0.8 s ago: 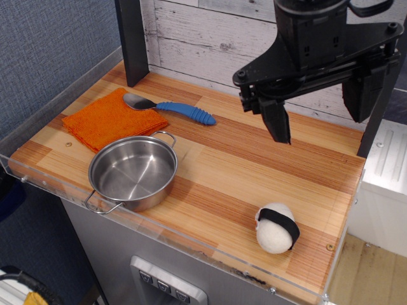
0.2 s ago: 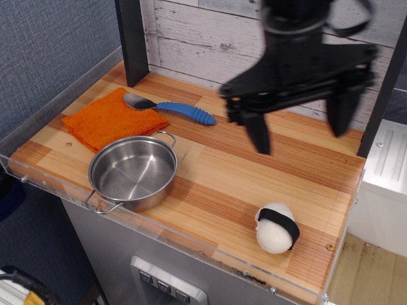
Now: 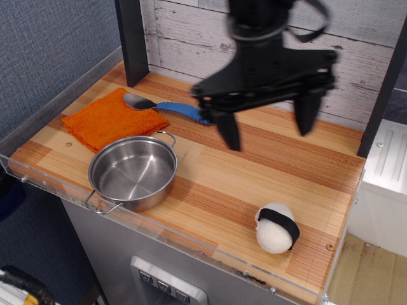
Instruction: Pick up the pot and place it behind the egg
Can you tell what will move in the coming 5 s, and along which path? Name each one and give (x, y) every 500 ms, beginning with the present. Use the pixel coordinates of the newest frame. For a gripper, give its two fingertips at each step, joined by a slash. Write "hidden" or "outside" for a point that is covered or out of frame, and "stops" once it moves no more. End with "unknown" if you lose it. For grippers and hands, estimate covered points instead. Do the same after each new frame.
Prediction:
steel pot: (133, 173) (133, 173) (133, 173) (133, 173) (133, 173) (133, 174) (134, 175) (138, 173) (143, 170) (186, 145) (249, 132)
black robot gripper: (235, 150)/(305, 134) (194, 149)/(255, 136) (167, 154)/(223, 146) (162, 167)/(215, 161) (153, 177)/(203, 172) (154, 181)/(193, 178) (166, 182)/(187, 183) (175, 176)/(187, 178) (181, 166)/(192, 165) (225, 140)/(236, 138) (287, 128)/(298, 125)

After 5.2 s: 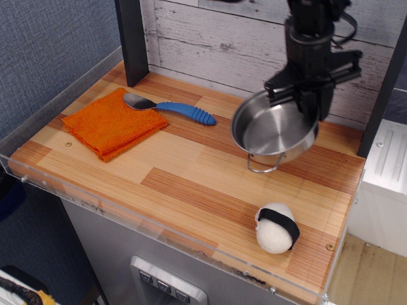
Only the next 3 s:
steel pot: (275, 126) (280, 139) (285, 152) (284, 157) stops
black robot gripper: (312, 123)/(322, 119) (317, 139)/(328, 135) (321, 154)/(333, 151) (308, 159)/(343, 149) (306, 164)/(350, 151) (306, 135)/(354, 115) (306, 118)/(356, 93)

